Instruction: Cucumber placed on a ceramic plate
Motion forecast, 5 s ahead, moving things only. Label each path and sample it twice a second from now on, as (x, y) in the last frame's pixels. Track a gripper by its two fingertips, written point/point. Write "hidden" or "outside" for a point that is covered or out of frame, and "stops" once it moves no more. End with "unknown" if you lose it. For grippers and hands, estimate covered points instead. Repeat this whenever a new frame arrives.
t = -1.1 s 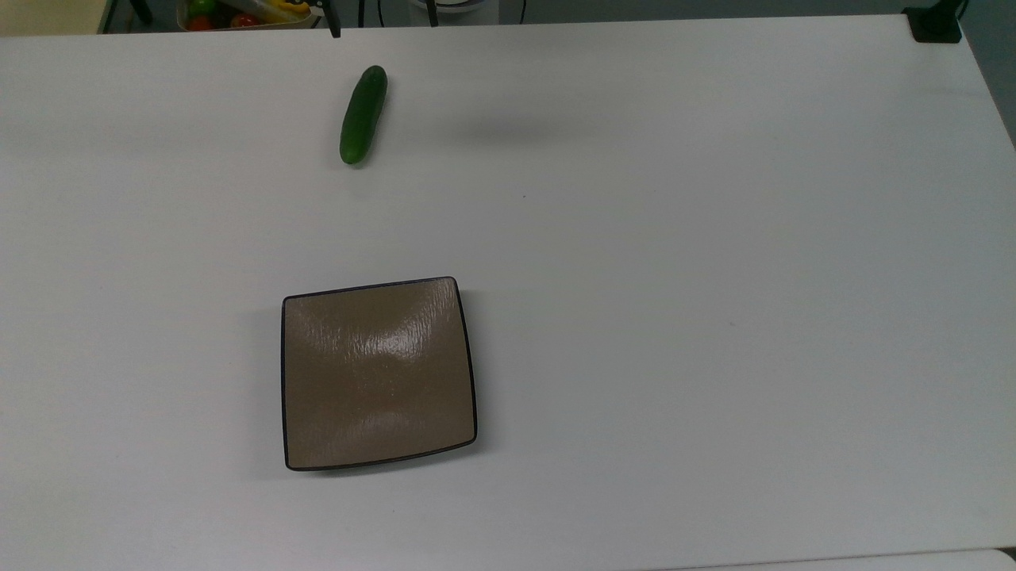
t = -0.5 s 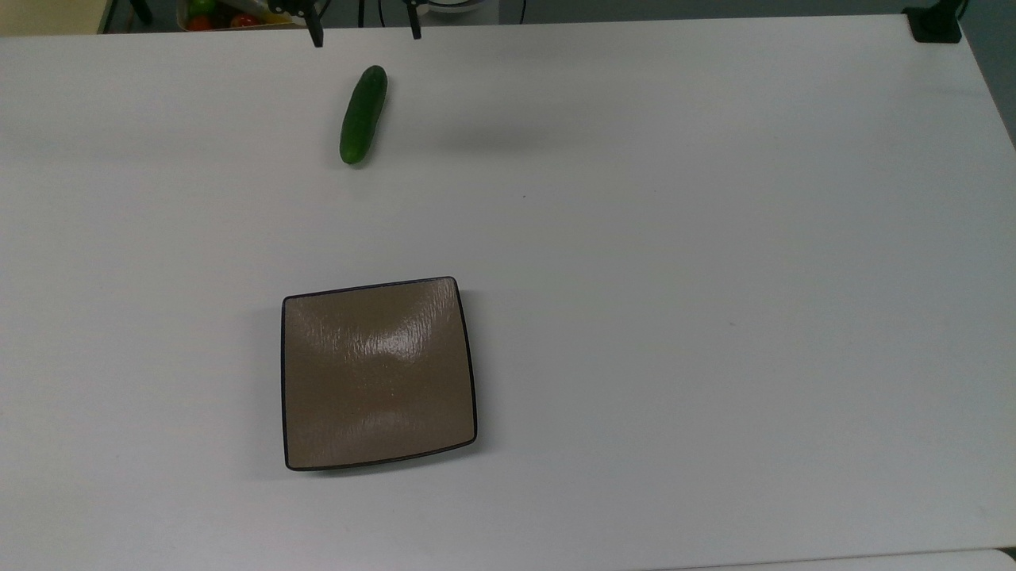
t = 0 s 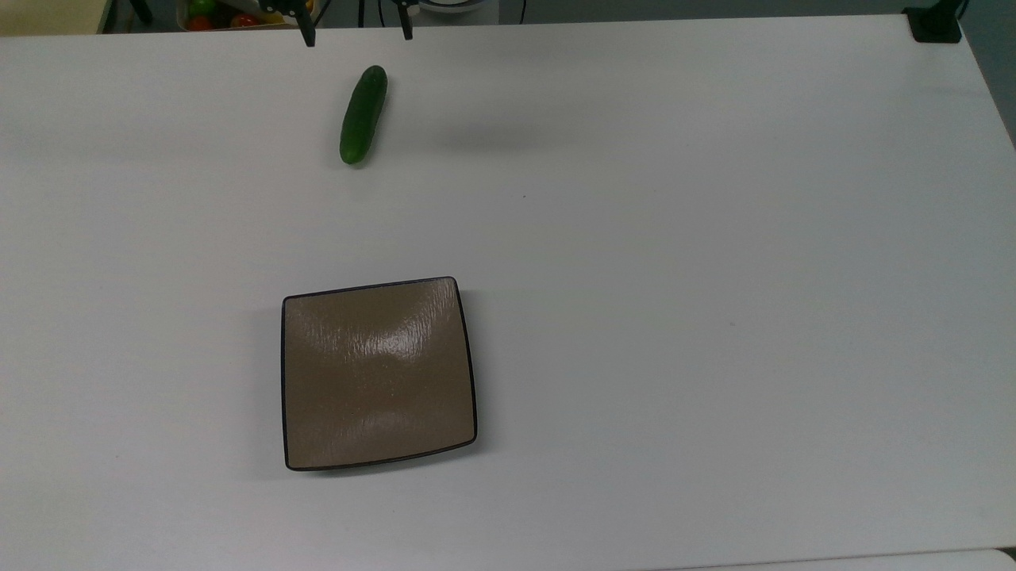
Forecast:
green cucumber: (364, 114) (364, 114) (364, 114) (364, 114) (364, 114) (364, 114) (364, 114) (362, 114) (356, 100) (347, 71) (346, 66)
gripper: (316, 39)/(405, 32) (327, 51)/(411, 44) (341, 66)/(417, 61) (357, 83)/(424, 78) (346, 89)/(411, 87) (343, 105)/(405, 109) (336, 111)/(394, 116) (352, 115)/(379, 117) (349, 100)/(376, 102) (334, 65)/(365, 68) (329, 53)/(365, 53)

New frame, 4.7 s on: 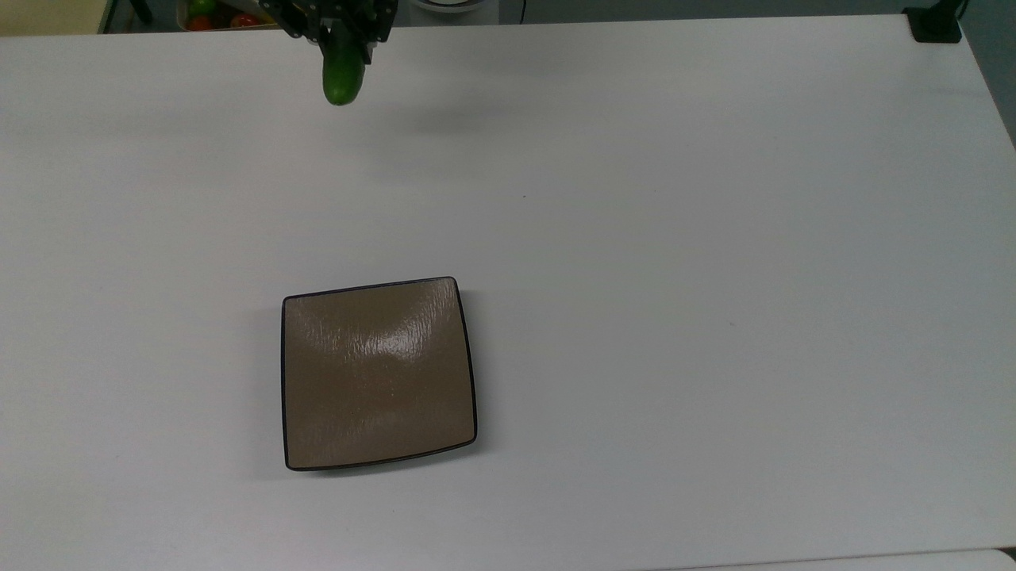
green cucumber: (345, 59) (348, 71) (351, 187) (358, 293) (368, 355) (372, 378) (364, 391) stops
gripper: (333, 54)/(367, 56) (335, 73)/(372, 73) (335, 203)/(374, 202) (348, 320)/(386, 320) (352, 369)/(387, 369) (354, 389)/(389, 389) (340, 386)/(404, 387) (316, 362)/(402, 362) (293, 203)/(390, 203) (284, 15)/(380, 17) outside

